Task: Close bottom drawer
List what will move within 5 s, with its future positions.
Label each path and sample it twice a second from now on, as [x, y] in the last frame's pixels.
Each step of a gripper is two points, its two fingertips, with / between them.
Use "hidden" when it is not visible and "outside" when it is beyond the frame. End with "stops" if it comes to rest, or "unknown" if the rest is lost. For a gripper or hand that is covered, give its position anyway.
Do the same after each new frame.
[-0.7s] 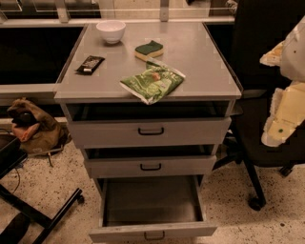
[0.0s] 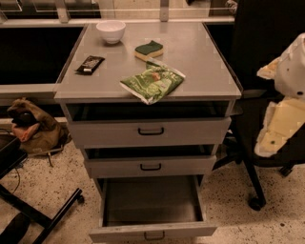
robot gripper with yellow fingers: [258, 73]/[260, 152] [251, 99]/[250, 174] [243, 125]/[241, 195] [224, 147]/[220, 213] [200, 177]/[194, 237] [193, 187]/[186, 241] [185, 196]/[177, 242] [178, 210]/[172, 242] [176, 217]/[171, 242] [175, 220]/[170, 242] [173, 228]/[167, 242]

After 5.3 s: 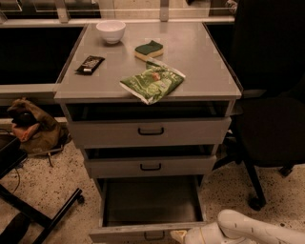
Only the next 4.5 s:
gray drawer with black handle: [152, 210] [152, 210] [152, 210] [152, 210] [152, 209] [152, 207] [152, 201] [151, 196] [151, 194] [151, 190]
robot gripper with yellow fingers: [171, 234]/[165, 242] [171, 235]/[164, 242] [171, 237]/[164, 242] [171, 238]/[163, 242] [168, 236]/[162, 242] [166, 231]/[159, 242] [165, 222]/[158, 242] [164, 214]/[156, 242] [163, 207]/[155, 238] [162, 198]/[153, 228]

